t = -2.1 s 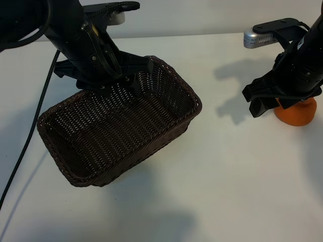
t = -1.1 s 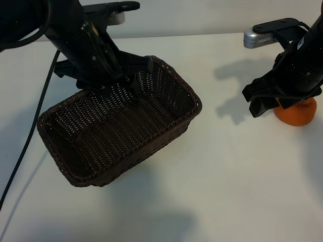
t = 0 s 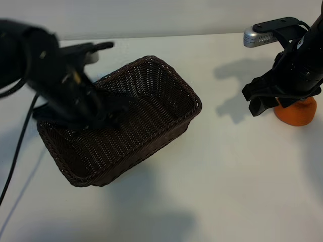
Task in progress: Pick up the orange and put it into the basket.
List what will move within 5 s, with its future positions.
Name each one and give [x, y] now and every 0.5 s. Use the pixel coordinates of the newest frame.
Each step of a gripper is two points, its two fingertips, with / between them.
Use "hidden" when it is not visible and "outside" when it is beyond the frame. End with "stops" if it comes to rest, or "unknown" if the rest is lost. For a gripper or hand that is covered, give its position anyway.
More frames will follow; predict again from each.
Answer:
dark brown wicker basket: [120, 122] [120, 122] [120, 122] [120, 122] [120, 122] [122, 121] [127, 119] [132, 117] [136, 117] [136, 116] [127, 105]
robot's left gripper: [93, 127]/[119, 124] [26, 141]/[56, 133] [22, 138]/[50, 124] [35, 151]/[61, 137] [50, 155]/[74, 142] [53, 153]/[76, 139] [65, 159]/[87, 147] [74, 152]/[82, 148] [76, 150]/[83, 146] [80, 146]/[86, 143] [65, 130]/[71, 126]

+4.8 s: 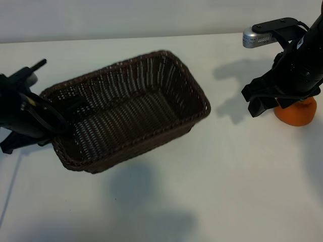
dark brown wicker basket: [125, 112] [133, 93] [143, 83] [155, 81] [168, 80] [178, 81] [179, 84] [181, 88] stops
robot's left gripper: [65, 135]/[71, 132] [74, 122]/[79, 118] [79, 101]/[85, 98] [98, 76]/[104, 75] [117, 78]/[122, 76] [123, 86]/[128, 85] [125, 90]/[130, 89] [119, 94]/[138, 89] [96, 73]/[124, 69] [63, 49]/[93, 46] outside

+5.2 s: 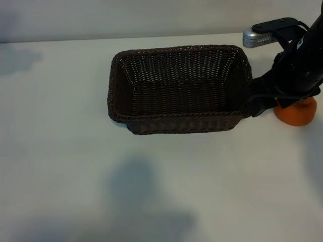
robot's right gripper: [254, 112]/[279, 105] [254, 112]/[279, 105] [254, 112]/[279, 105] [255, 112]/[279, 105] [255, 112]/[279, 105] [254, 112]/[279, 105] [259, 107]/[284, 100] [278, 90]/[305, 85] [295, 92]/[322, 91] [283, 93]/[307, 92] [294, 100]/[306, 99]

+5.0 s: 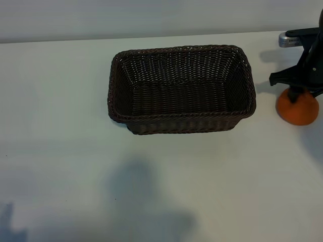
orange: [297, 106] [301, 102] [307, 69] [293, 51] [228, 60] [215, 77] [203, 94] [200, 98] stops
robot's right gripper: [293, 99]/[307, 98] [303, 95]/[307, 95] [312, 55]/[315, 54] [293, 37]/[296, 36] [214, 46]/[217, 45] [197, 77]/[199, 76] [196, 88]/[199, 87] [186, 89]/[209, 80] [218, 42]/[242, 32] [317, 18]/outside outside

